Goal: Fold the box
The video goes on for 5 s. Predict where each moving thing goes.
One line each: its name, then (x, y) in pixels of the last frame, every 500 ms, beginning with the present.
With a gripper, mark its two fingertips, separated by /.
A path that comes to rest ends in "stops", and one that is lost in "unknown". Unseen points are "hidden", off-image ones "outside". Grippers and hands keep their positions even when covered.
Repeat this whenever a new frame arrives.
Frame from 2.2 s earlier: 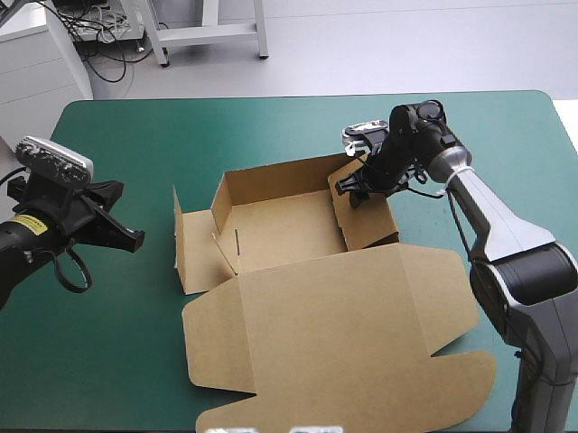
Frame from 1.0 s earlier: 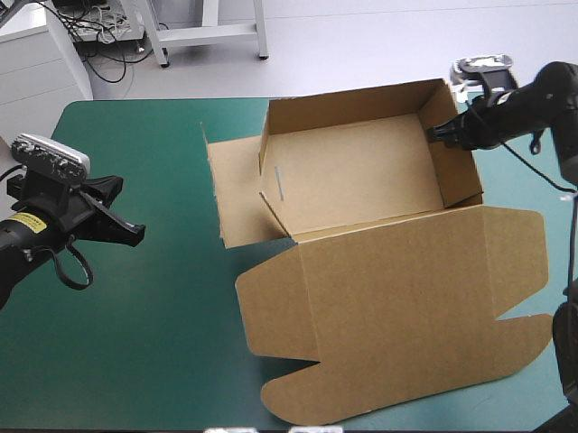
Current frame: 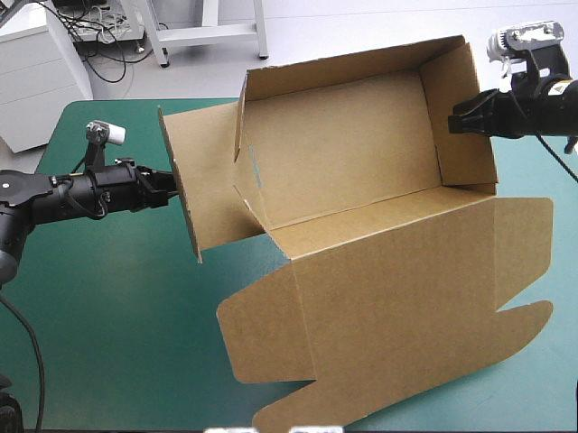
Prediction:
brown cardboard box: (359, 230) (347, 227) (335, 223) (325, 218) (316, 211) (306, 203) (295, 208) (287, 208) (290, 233) (295, 261) (297, 288)
left gripper: (195, 187)/(189, 178) (207, 178)/(200, 171) (219, 169)/(211, 164) (227, 160)/(217, 156) (229, 151)/(215, 146) (231, 141)/(213, 137) (221, 137)/(208, 133) (213, 131)/(201, 129) (211, 151)/(201, 149) (211, 174)/(202, 172) (221, 198)/(214, 196)
right gripper: (458, 115)/(469, 112) (434, 115)/(445, 112) (411, 114)/(422, 111) (393, 113)/(404, 111) (386, 112)/(397, 109) (378, 110)/(389, 108) (367, 112)/(378, 111) (363, 112)/(373, 110) (364, 133)/(374, 132) (366, 158)/(376, 157) (369, 185)/(377, 184)

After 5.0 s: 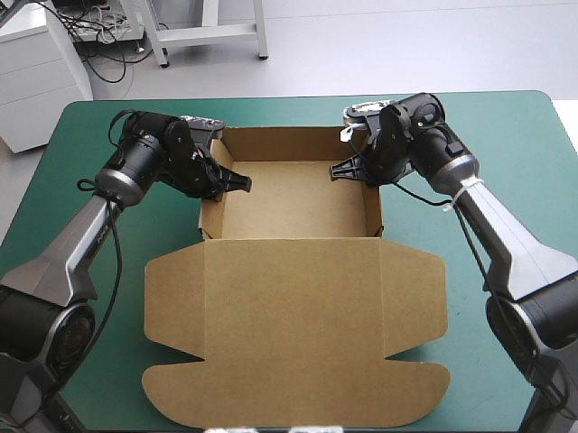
brown cardboard box: (295, 287) (309, 301) (310, 304) (309, 305) (309, 305) (309, 305) (310, 305) (313, 306) (359, 299) (436, 250) (495, 250)
left gripper: (219, 197)/(212, 194) (234, 214)/(226, 212) (244, 204)/(226, 199) (242, 190)/(216, 181) (196, 186)/(178, 164) (157, 259)/(143, 224) (141, 324)/(128, 284) (141, 345)/(127, 306) (141, 350)/(126, 311) (138, 348)/(123, 308) (139, 341)/(122, 301)
right gripper: (368, 184)/(377, 182) (372, 199)/(380, 198) (361, 197)/(383, 194) (352, 190)/(387, 184) (362, 175)/(396, 169) (360, 181)/(394, 175) (361, 194)/(387, 190) (369, 202)/(381, 199) (394, 189)/(403, 186) (488, 143)/(496, 141) (568, 160)/(569, 160)

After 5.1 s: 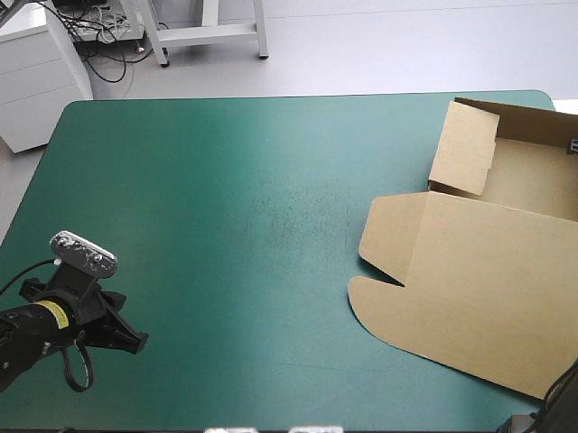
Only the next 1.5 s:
left gripper: (139, 340)/(122, 300) (139, 340)/(122, 300) (139, 340)/(122, 299) (147, 337)/(132, 291)
right gripper: (576, 162)/(576, 162) (576, 151)/(576, 156) outside (458, 255)/(471, 221)

